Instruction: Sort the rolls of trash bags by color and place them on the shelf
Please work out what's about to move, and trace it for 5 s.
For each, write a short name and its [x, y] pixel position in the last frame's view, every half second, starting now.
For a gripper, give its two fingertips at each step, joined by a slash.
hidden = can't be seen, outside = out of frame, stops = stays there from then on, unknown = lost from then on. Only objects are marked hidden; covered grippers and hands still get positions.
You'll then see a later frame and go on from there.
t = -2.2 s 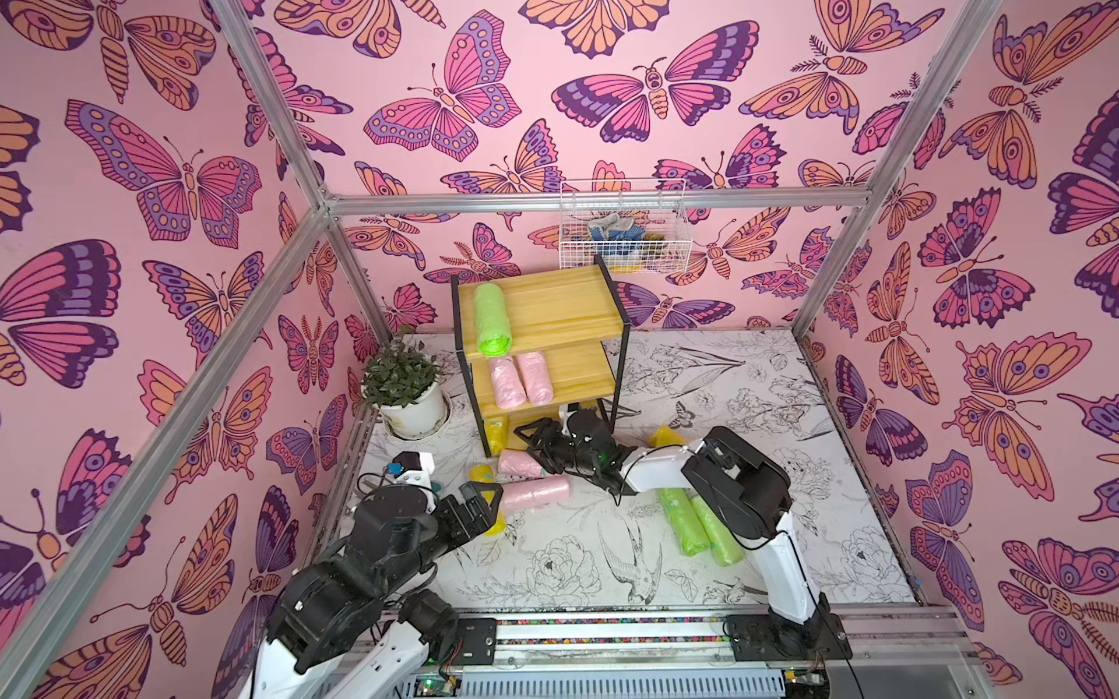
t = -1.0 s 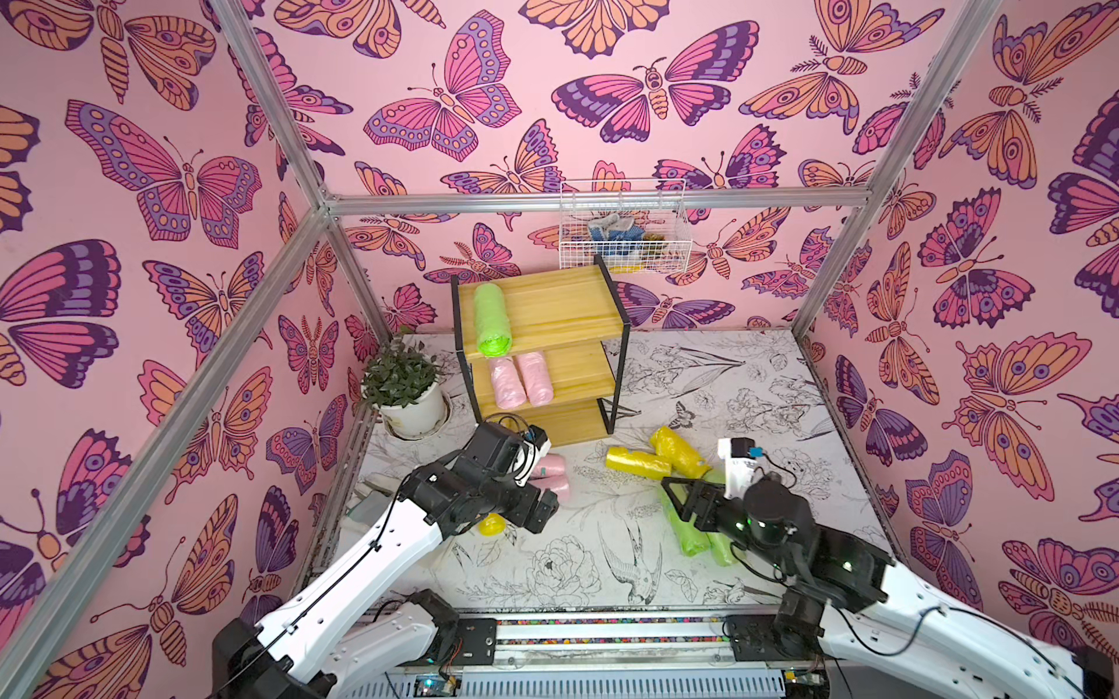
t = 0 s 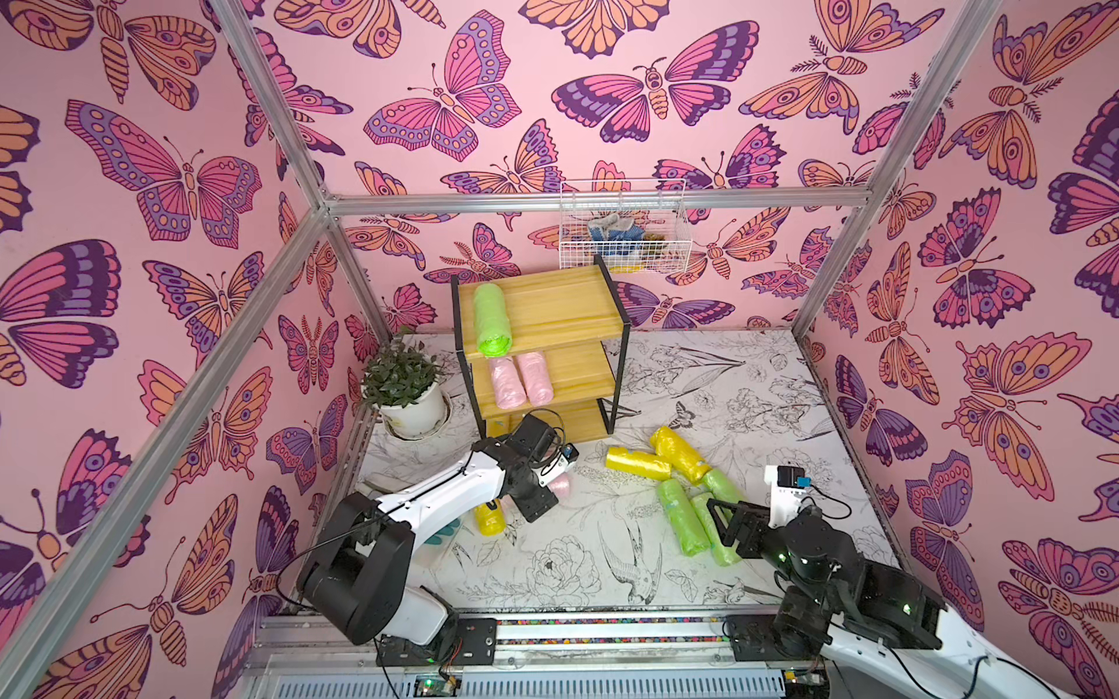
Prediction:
pink trash bag roll: [533, 495] [535, 495] [542, 496] [551, 498] [546, 461] [532, 463] [528, 460] [523, 460] [521, 463] stops
robot's left gripper: [530, 482]/[547, 509] [532, 476]/[547, 497] [538, 488]/[552, 508] [546, 498]/[554, 508] [547, 462]/[560, 465] [539, 465]/[547, 462] stops
robot's right gripper: [707, 502]/[735, 505] [705, 505]/[734, 509] [704, 506]/[732, 510] [710, 508]/[739, 514] [685, 497]/[718, 499] [577, 485]/[598, 489] [535, 501]/[548, 503] [534, 496]/[545, 499] [537, 496]/[550, 501] [531, 492]/[539, 495] [535, 488]/[544, 492]

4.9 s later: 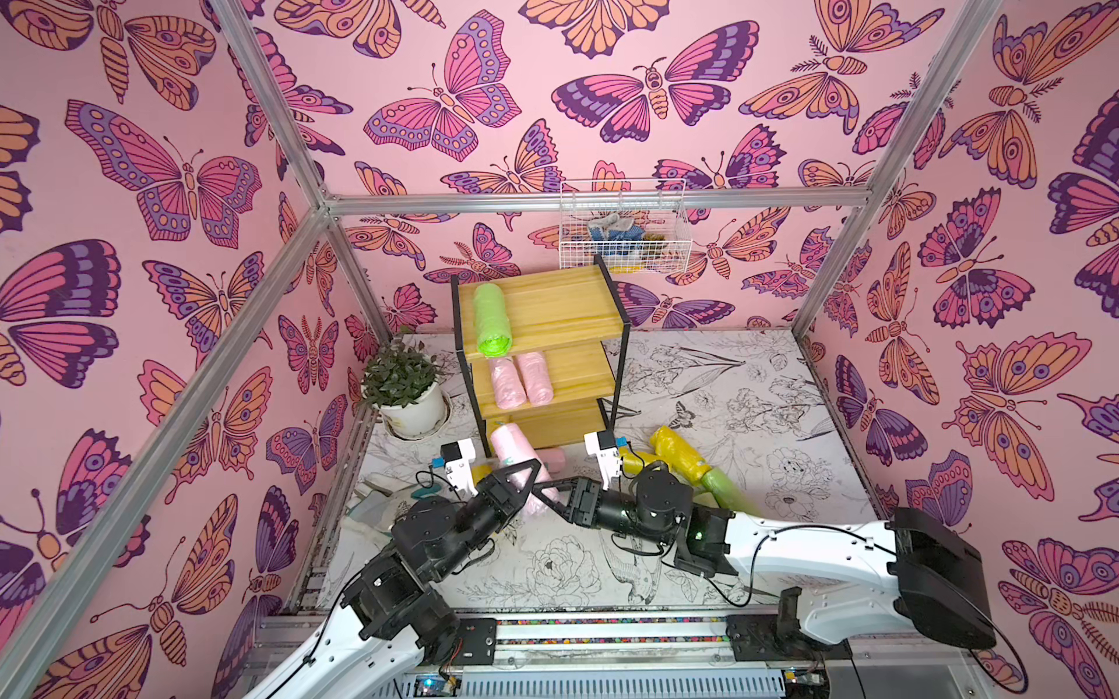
pink trash bag roll: [521, 468] [528, 471] [558, 457] [581, 423] [566, 387] [564, 378] [563, 374] [573, 382] stops
robot's left gripper: [534, 469]/[538, 463] [533, 468]/[538, 460] [526, 483]/[548, 464] [495, 502]/[528, 487] [490, 509]/[528, 498] [481, 502]/[521, 497] [480, 492]/[525, 492] [485, 482]/[533, 491] [495, 476]/[542, 495] [521, 469]/[557, 495] [507, 474]/[532, 516]
robot's right gripper: [534, 489]/[544, 492] [535, 485]/[538, 486] [570, 472]/[575, 474] [590, 428]/[596, 430] [570, 404]/[578, 405] [563, 388]/[570, 388] [565, 379]/[574, 380] [559, 379]/[580, 381] [573, 371]/[595, 373] [656, 408]/[678, 409] [723, 446]/[750, 447]

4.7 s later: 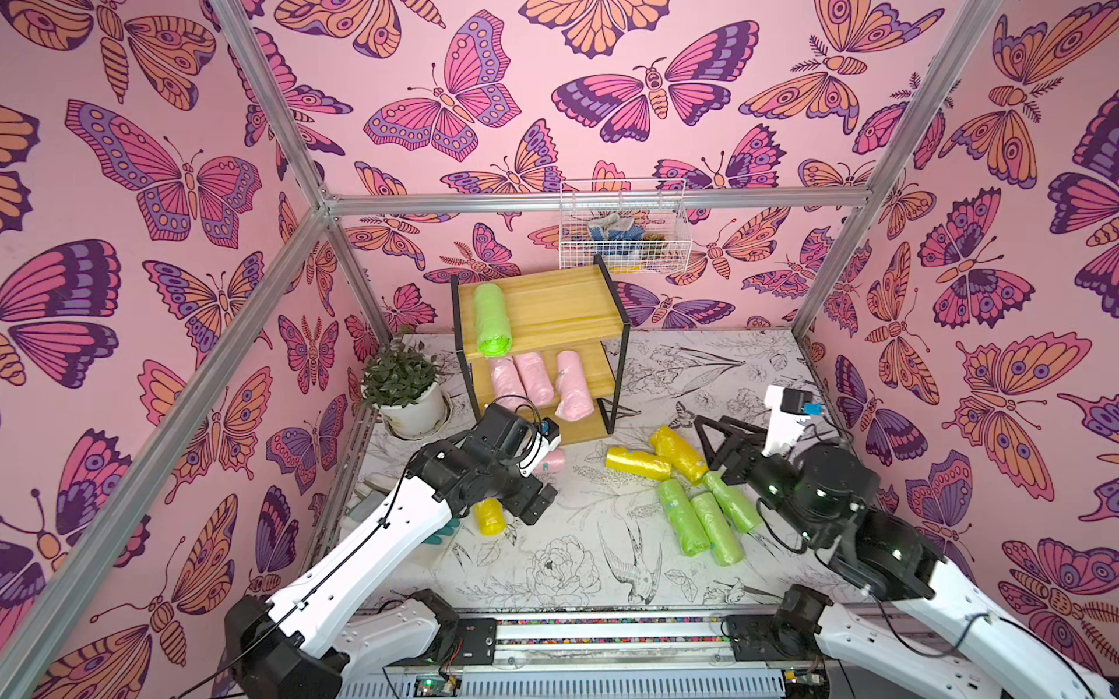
pink trash bag roll: [532, 461] [532, 461] [532, 461] [533, 463] [537, 466] [540, 460] [543, 454] [558, 474] [568, 484] [573, 488] [577, 489]
robot's left gripper: [517, 469]/[552, 502] [508, 466]/[529, 508] [514, 451]/[529, 490] [518, 448]/[532, 486] [525, 467]/[532, 482] [530, 471]/[538, 481] [524, 459]/[536, 466] [552, 491]/[561, 500] [558, 498]/[568, 507] [559, 485]/[583, 506] [568, 474]/[593, 496]
robot's right gripper: [695, 419]/[719, 419] [725, 453]/[753, 454] [726, 464]/[755, 464] [729, 469]/[758, 469] [726, 472]/[755, 473] [728, 478]/[757, 479] [692, 482]/[719, 482] [592, 466]/[616, 460] [563, 463]/[578, 458] stops

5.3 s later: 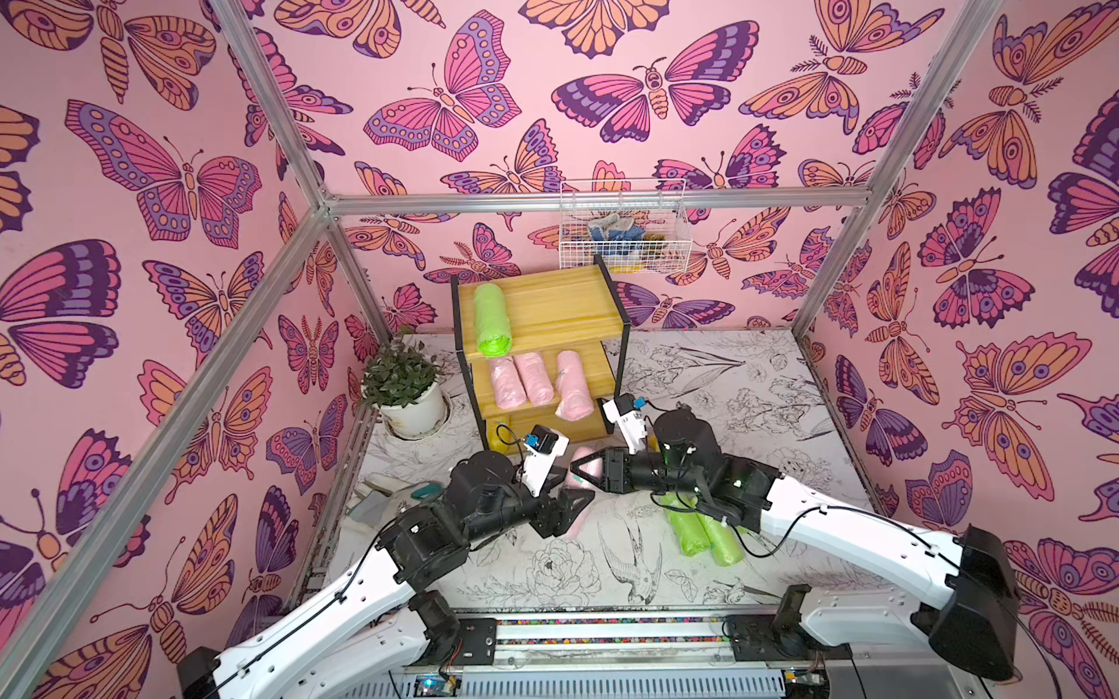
pink trash bag roll: [577, 491] [575, 486] [566, 481] [543, 465] [530, 446] [528, 446] [526, 444] [524, 440] [548, 451] [582, 464] [588, 468]
robot's left gripper: [570, 475]/[595, 496] [578, 480]/[597, 496] [574, 476]/[591, 489] [546, 450]/[561, 451] [537, 434]/[547, 428] [539, 434]/[547, 426] [542, 432]/[548, 424] [538, 431]/[547, 421] [534, 469]/[559, 454] [494, 468]/[524, 457] [521, 506]/[546, 483]
robot's right gripper: [571, 468]/[580, 467] [566, 466]/[575, 465] [569, 463]/[590, 458] [628, 462]/[652, 462] [574, 466]/[581, 478] [544, 470]/[546, 484] [542, 462]/[543, 468] [538, 460]/[539, 462] [562, 467]/[564, 468] [591, 461]/[591, 461] [590, 461]/[591, 461]

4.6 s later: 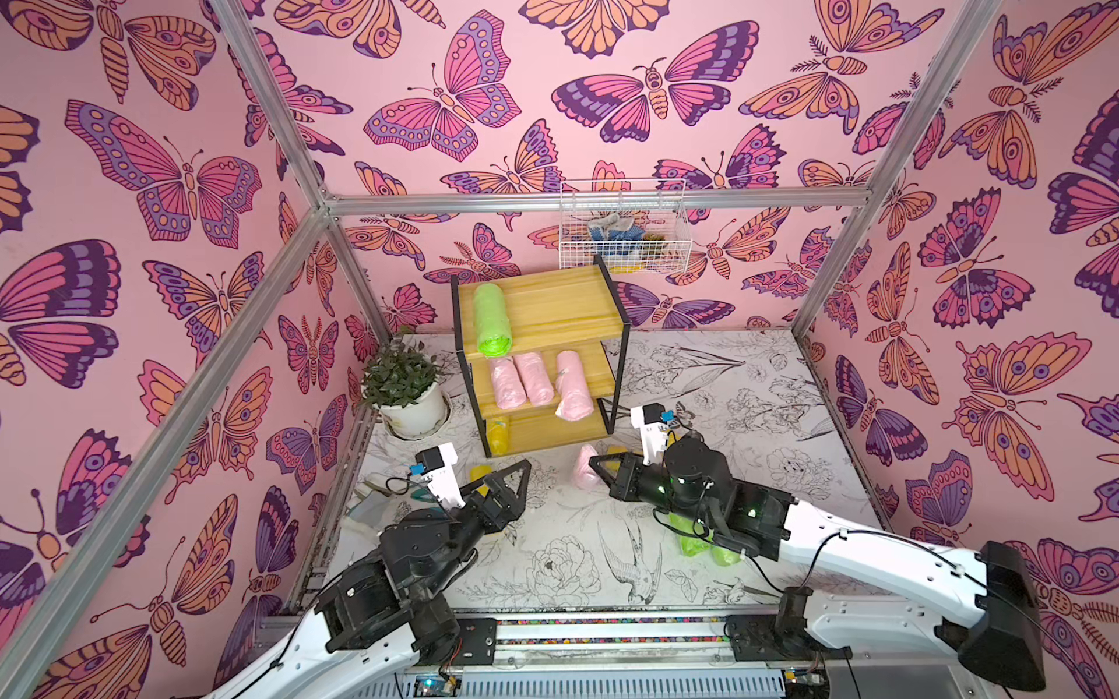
pink trash bag roll: [591, 467] [587, 468] [589, 460] [591, 453] [591, 453] [592, 448] [599, 432] [607, 421] [603, 428] [592, 434] [572, 444]
robot's left gripper: [499, 475]/[529, 463] [529, 517]/[546, 489] [553, 512]/[541, 472] [591, 508]/[581, 465] [578, 491]/[561, 453] [570, 483]/[555, 446] [584, 476]/[572, 437] [617, 452]/[595, 417] [610, 445]/[583, 418] [587, 426]/[573, 418] [556, 434]/[545, 424]
robot's right gripper: [591, 461]/[591, 461] [590, 461]/[591, 461] [590, 453]/[591, 453] [591, 444]/[591, 444] [593, 443]/[593, 443] [592, 440]/[593, 440] [600, 419]/[600, 419] [608, 410]/[608, 410] [604, 426]/[604, 426] [605, 442]/[605, 442] [597, 456]/[597, 456]

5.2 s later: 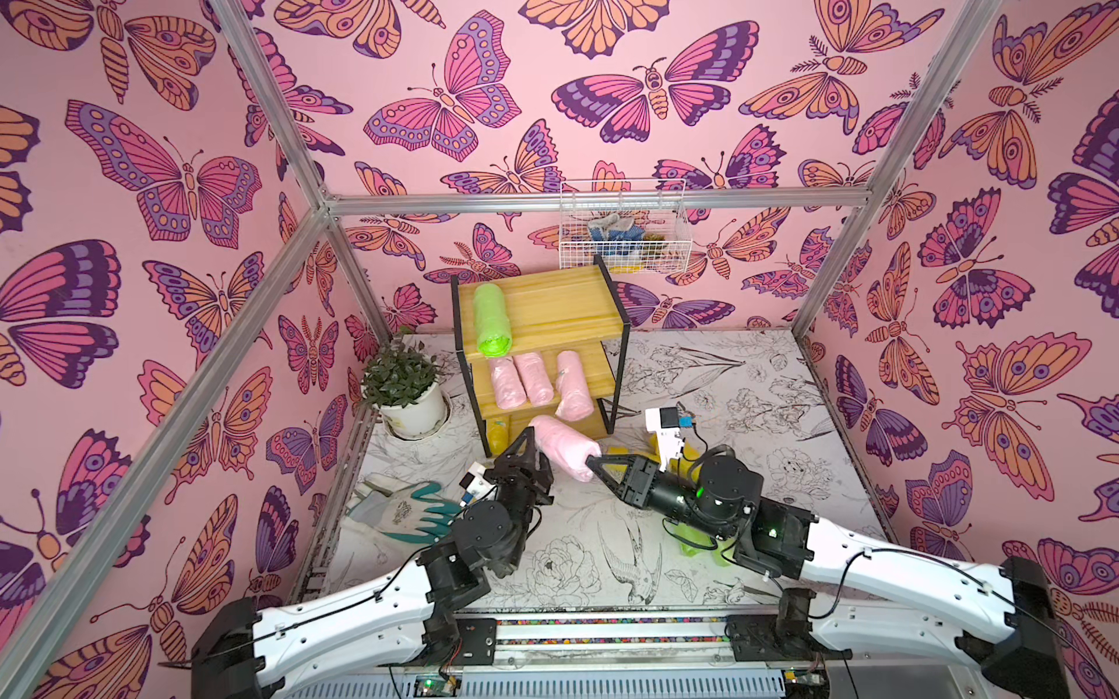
pink trash bag roll: [565, 447] [559, 451] [553, 454] [553, 455] [553, 456] [554, 456] [556, 456] [588, 432] [582, 397] [579, 377] [586, 372]
robot's left gripper: [541, 437]/[531, 428] [533, 442]/[524, 432] [529, 441]/[521, 432] [527, 442]/[521, 434] [528, 442]/[521, 434] [529, 444]/[523, 435] [531, 464]/[506, 433] [434, 487]/[422, 452] [406, 489]/[416, 455] [385, 484]/[407, 450] [379, 481]/[408, 447]
robot's right gripper: [588, 460]/[593, 463] [580, 473]/[596, 478] [577, 470]/[592, 474] [544, 472]/[565, 478] [540, 463]/[560, 469] [539, 459]/[556, 463] [551, 461]/[561, 463] [594, 443]/[606, 443] [571, 407]/[584, 405] [575, 383]/[589, 380] [580, 380]/[594, 377]

